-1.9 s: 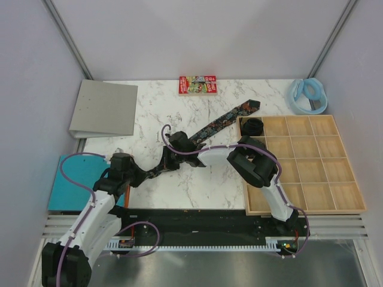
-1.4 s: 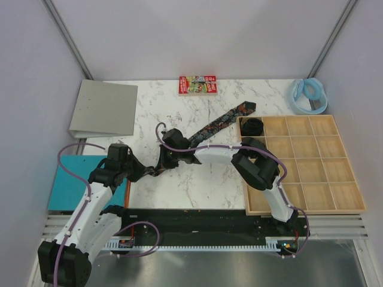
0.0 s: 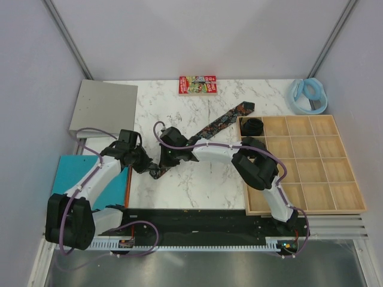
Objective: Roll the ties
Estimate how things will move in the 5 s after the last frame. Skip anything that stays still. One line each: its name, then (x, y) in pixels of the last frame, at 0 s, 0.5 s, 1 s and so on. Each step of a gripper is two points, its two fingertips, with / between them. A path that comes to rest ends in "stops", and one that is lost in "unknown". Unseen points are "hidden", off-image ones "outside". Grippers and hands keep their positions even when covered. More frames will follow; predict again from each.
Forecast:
robot's left gripper: (155, 167)/(155, 167) (161, 165)/(161, 165) (161, 165)/(170, 159) (159, 161)/(171, 154) (144, 164)/(155, 156) (142, 174)/(154, 167) (147, 178)/(158, 172) (153, 174)/(162, 167) (156, 174)/(163, 167) (161, 169)/(161, 169) (156, 173)/(156, 173)
robot's right gripper: (160, 167)/(160, 167) (166, 166)/(167, 166) (175, 157)/(178, 157) (174, 157)/(177, 157) (161, 157)/(163, 157) (161, 163)/(162, 163) (169, 162)/(170, 162) (168, 162)/(169, 162) (168, 162)/(169, 162) (168, 162)/(169, 162) (165, 163)/(166, 163)

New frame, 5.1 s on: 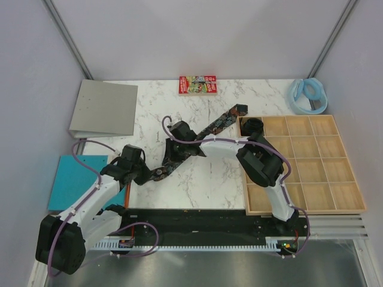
dark floral tie: (202, 136) (198, 140) (194, 145) stops
robot's left gripper: (154, 176)/(154, 176) (151, 179)/(151, 179) (150, 172)/(150, 172) (156, 174)/(156, 174) (160, 172)/(160, 172) (157, 170)/(166, 165) (149, 165)/(161, 160) (140, 174)/(151, 168) (143, 180)/(153, 173) (147, 183)/(156, 177) (151, 183)/(159, 177)
robot's right gripper: (163, 164)/(164, 164) (161, 173)/(162, 173) (155, 177)/(155, 177) (159, 179)/(160, 179) (170, 177)/(171, 177) (170, 174)/(171, 174) (162, 168)/(163, 168) (159, 166)/(160, 166) (164, 167)/(165, 167) stops

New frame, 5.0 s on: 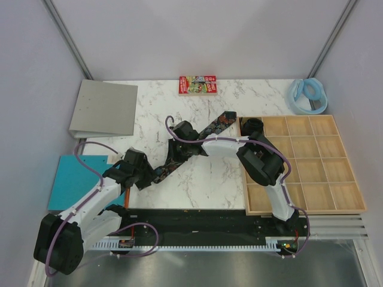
dark floral tie: (194, 145) (194, 145) (194, 144) (193, 146) (191, 148) (187, 150) (186, 152) (186, 153) (187, 151) stops
robot's left gripper: (151, 183)/(159, 177) (152, 182)/(159, 177) (157, 177)/(158, 176) (156, 178)/(157, 178) (152, 179)/(153, 178) (150, 177)/(150, 176) (150, 178)/(151, 178) (155, 177)/(156, 177) (161, 173)/(162, 173) (161, 172)/(168, 171) (157, 164)/(173, 162)
robot's right gripper: (166, 165)/(167, 165) (166, 162)/(167, 162) (164, 163)/(165, 163) (163, 165)/(164, 165) (158, 171)/(159, 171) (153, 174)/(154, 174) (154, 177)/(155, 177) (158, 179)/(159, 179) (167, 176)/(169, 176) (175, 176)/(178, 176) (176, 172)/(179, 172)

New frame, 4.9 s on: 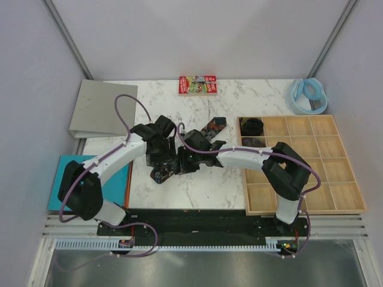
dark floral tie: (189, 150) (189, 150) (189, 150) (191, 149) (191, 148) (192, 148) (192, 148) (192, 148) (186, 156) (183, 159) (181, 162)
robot's left gripper: (158, 166)/(173, 164) (145, 170)/(159, 165) (143, 181)/(155, 175) (147, 180)/(158, 175) (152, 178)/(163, 172) (154, 179)/(165, 171) (159, 178)/(166, 172) (163, 174)/(165, 173) (155, 178)/(156, 177) (153, 180)/(154, 179) (151, 182)/(153, 181)
robot's right gripper: (176, 173)/(179, 173) (162, 161)/(165, 161) (161, 167)/(162, 167) (169, 166)/(170, 166) (170, 165)/(170, 165) (170, 165)/(171, 165) (171, 165)/(172, 165) (172, 166)/(173, 166) (171, 168)/(172, 168) (163, 175)/(164, 175) (159, 183)/(160, 183)

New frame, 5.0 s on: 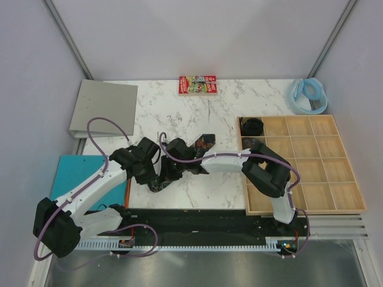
robot's left gripper: (151, 181)/(153, 181) (155, 180)/(156, 180) (160, 179)/(162, 178) (159, 177)/(165, 176) (158, 167)/(174, 164) (144, 170)/(159, 164) (137, 176)/(152, 170) (144, 182)/(159, 176) (151, 187)/(165, 181) (154, 187)/(167, 180) (159, 185)/(169, 180)
robot's right gripper: (159, 183)/(160, 183) (160, 184)/(161, 184) (164, 186)/(166, 186) (172, 187)/(173, 187) (179, 184)/(180, 184) (161, 169)/(163, 169) (159, 175)/(160, 175) (166, 175)/(167, 175) stops

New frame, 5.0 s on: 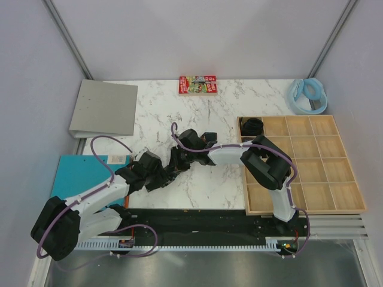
dark floral tie: (185, 160) (185, 160) (185, 160) (185, 157) (182, 158) (178, 162) (176, 165) (178, 163) (179, 161) (175, 165) (173, 168)
robot's left gripper: (159, 185)/(169, 180) (152, 185)/(165, 177) (153, 187)/(166, 180) (163, 181)/(168, 178) (163, 180)/(165, 179) (160, 188)/(163, 187) (160, 187)/(163, 186) (161, 184)/(164, 182) (162, 177)/(165, 176) (154, 181)/(157, 179) (151, 183)/(154, 182)
robot's right gripper: (167, 173)/(168, 174) (167, 173)/(168, 173) (167, 173)/(168, 173) (167, 172)/(168, 172) (166, 171)/(166, 171) (168, 178)/(169, 178) (162, 185)/(163, 185) (165, 180)/(166, 180) (172, 166)/(174, 166) (160, 177)/(161, 177) (157, 181)/(159, 181)

